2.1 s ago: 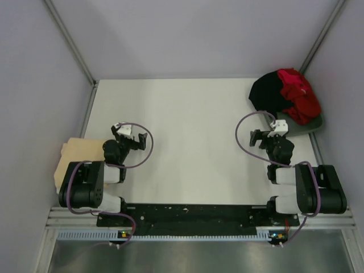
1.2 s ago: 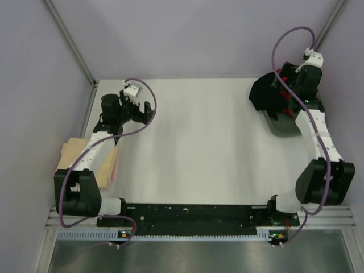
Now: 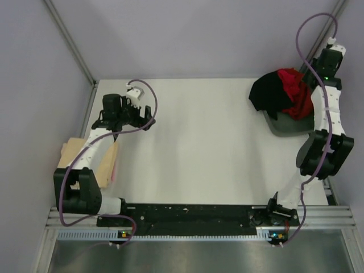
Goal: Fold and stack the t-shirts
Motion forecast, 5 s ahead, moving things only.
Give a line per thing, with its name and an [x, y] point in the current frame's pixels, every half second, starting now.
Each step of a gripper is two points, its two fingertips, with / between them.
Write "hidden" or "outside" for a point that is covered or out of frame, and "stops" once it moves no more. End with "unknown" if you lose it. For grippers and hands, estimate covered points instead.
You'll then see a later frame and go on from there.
dark red t-shirt: [300, 96] [320, 57] [316, 89] [233, 118] [172, 132] [177, 137] [178, 138] [178, 136] [183, 125] [192, 116] [191, 134]
bright pinkish-red t-shirt: [289, 83] [279, 75] [270, 90] stops
black t-shirt: [271, 94] [277, 97] [280, 96] stops
robot's left gripper: [141, 114]/[155, 121] [139, 110]/[154, 118] [139, 109]/[154, 117] [125, 107]/[143, 112] [137, 114]/[148, 122] [138, 139]/[148, 147] [142, 150]/[142, 150] [141, 149]/[141, 149] [124, 110]/[124, 110] [87, 103]/[87, 103] [122, 99]/[122, 99]
robot's right gripper: [309, 78]/[309, 78] [353, 14]/[354, 15] outside [190, 25]/[190, 25] [204, 102]/[204, 102] [235, 120]/[248, 122] [205, 117]/[213, 111] [203, 121]/[203, 121] [234, 80]/[235, 80] [267, 91]/[267, 90] [230, 69]/[230, 68]

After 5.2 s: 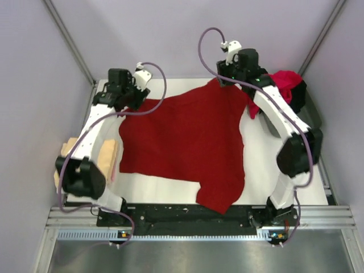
dark red t-shirt: [191, 140] [191, 133] [191, 132] [191, 132] [191, 127] [192, 122] [192, 119] stops
robot's left gripper: [129, 94]/[140, 102] [126, 118]/[134, 128] [120, 155]/[124, 168] [123, 161]/[123, 161] [123, 163]/[123, 163] [127, 145]/[127, 145] [127, 137]/[127, 137] [125, 126]/[128, 129] [124, 136]/[126, 141] [125, 141]/[125, 141] [122, 129]/[122, 129]
robot's right gripper: [218, 77]/[227, 73] [233, 121]/[246, 119] [225, 186]/[238, 184] [227, 197]/[227, 197] [236, 185]/[236, 185] [242, 135]/[242, 135] [238, 113]/[238, 113] [237, 114]/[237, 114] [235, 115]/[235, 115] [235, 115]/[236, 115] [238, 112]/[239, 112]

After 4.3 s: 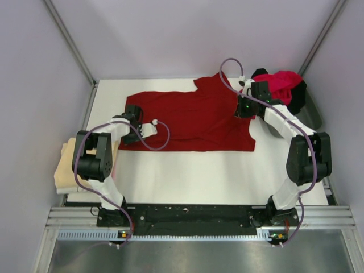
dark red t-shirt: [192, 118] [192, 117] [192, 116] [192, 115] [192, 115] [192, 115] [193, 119] [194, 127] [196, 134] stops
robot's left gripper: [125, 137]/[126, 142] [123, 135]/[123, 135] [123, 124]/[123, 124] [125, 127]/[125, 127] [119, 106]/[124, 110] [124, 137]/[128, 144] [126, 139]/[126, 139] [123, 157]/[123, 157] [121, 152]/[123, 157] [123, 137]/[125, 142] [125, 141]/[127, 147]
robot's right gripper: [235, 115]/[236, 115] [238, 114]/[238, 114] [238, 103]/[238, 103] [235, 106]/[236, 106] [232, 104]/[236, 103] [242, 115]/[255, 115] [248, 143]/[248, 144] [259, 151]/[260, 151] [257, 149]/[267, 150] [216, 148]/[221, 141] [219, 147]/[220, 146]

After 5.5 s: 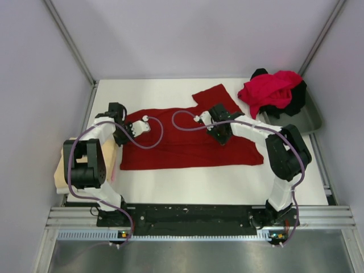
robot's left gripper: [125, 144]/[125, 144] [124, 136]/[124, 136] [122, 138]/[122, 138] [154, 119]/[157, 123] [210, 119]/[214, 123] [213, 126]/[213, 126] [204, 124]/[204, 124] [198, 120]/[203, 122] [164, 122]/[168, 129] [126, 161]/[129, 170] [127, 163]/[127, 163]
robot's right gripper: [221, 142]/[221, 142] [212, 124]/[212, 124] [207, 121]/[210, 117] [226, 110]/[230, 109] [255, 144]/[265, 146] [252, 146]/[260, 148] [253, 148]/[260, 150] [256, 149]/[264, 151] [251, 150]/[262, 154] [250, 153]/[256, 156] [254, 158]/[254, 158]

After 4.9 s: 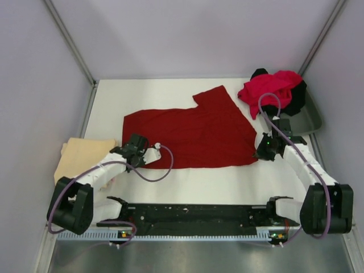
dark red t-shirt: [193, 134] [195, 151] [195, 158] [195, 160] [195, 160] [194, 160] [193, 160] [192, 163] [191, 167] [189, 171] [189, 171]
robot's left gripper: [128, 163]/[128, 163] [119, 173]/[119, 173] [116, 162]/[118, 172] [121, 121]/[126, 128] [133, 120]/[137, 126] [141, 129]/[143, 132] [142, 134]/[142, 134] [134, 148]/[134, 148] [127, 162]/[129, 167] [127, 150]/[128, 158] [127, 155]/[127, 155]
robot's right gripper: [254, 156]/[255, 157] [259, 169]/[260, 169] [265, 163]/[281, 172] [236, 109]/[250, 109] [220, 108]/[231, 107] [222, 109]/[223, 109] [225, 113]/[226, 113] [238, 148]/[238, 148] [241, 172]/[242, 172] [242, 171]/[243, 171] [244, 163]/[244, 163]

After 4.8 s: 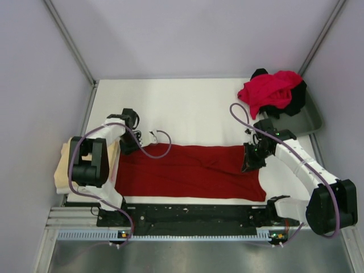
dark red t-shirt: [189, 171] [188, 170] [189, 173] [189, 173] [189, 173] [189, 173] [190, 171] [190, 171] [191, 171] [191, 164] [188, 158]
robot's left gripper: [128, 155]/[128, 155] [123, 139]/[123, 139] [119, 153]/[119, 153] [142, 135]/[144, 144] [205, 158]/[207, 165] [217, 168]/[217, 168] [210, 183]/[210, 183] [203, 188]/[201, 193] [164, 136]/[166, 141] [129, 146]/[131, 149] [128, 164]/[130, 166]
robot's right gripper: [243, 171]/[243, 171] [249, 157]/[249, 157] [247, 173]/[247, 173] [239, 172]/[251, 174] [244, 149]/[253, 151] [245, 150]/[245, 150] [244, 145]/[244, 145] [241, 142]/[245, 143] [247, 136]/[256, 138] [245, 139]/[245, 140] [221, 107]/[222, 108]

